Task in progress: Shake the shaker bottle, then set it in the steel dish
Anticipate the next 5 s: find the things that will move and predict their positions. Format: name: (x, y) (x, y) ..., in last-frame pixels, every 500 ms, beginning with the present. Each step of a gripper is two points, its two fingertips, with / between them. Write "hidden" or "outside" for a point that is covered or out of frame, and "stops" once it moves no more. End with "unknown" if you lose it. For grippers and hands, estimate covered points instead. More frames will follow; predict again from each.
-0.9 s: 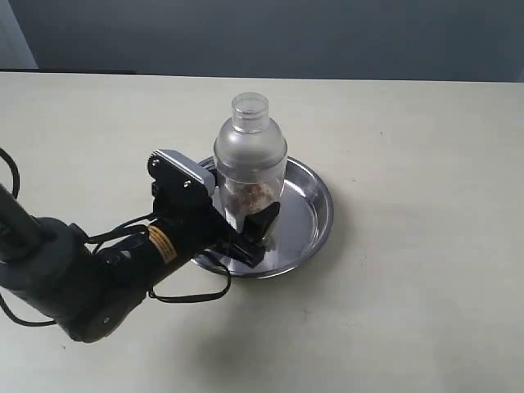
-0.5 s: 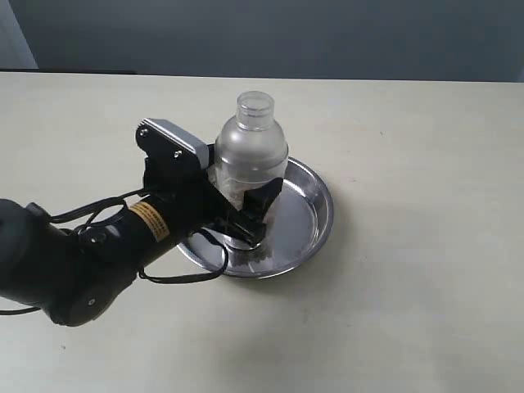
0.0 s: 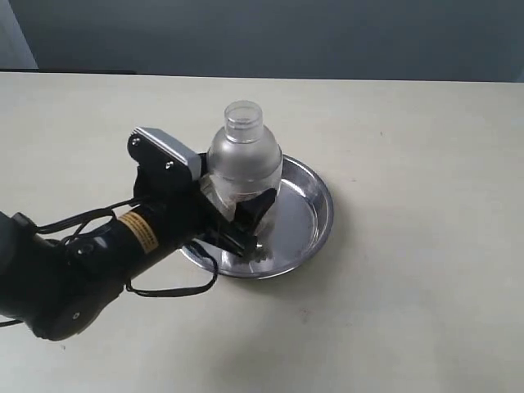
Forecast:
robot's left gripper: (223, 159)/(276, 193) (197, 174)/(251, 208) (158, 183)/(209, 212) (94, 110)/(95, 110) (43, 82)/(43, 82) outside outside outside outside outside outside

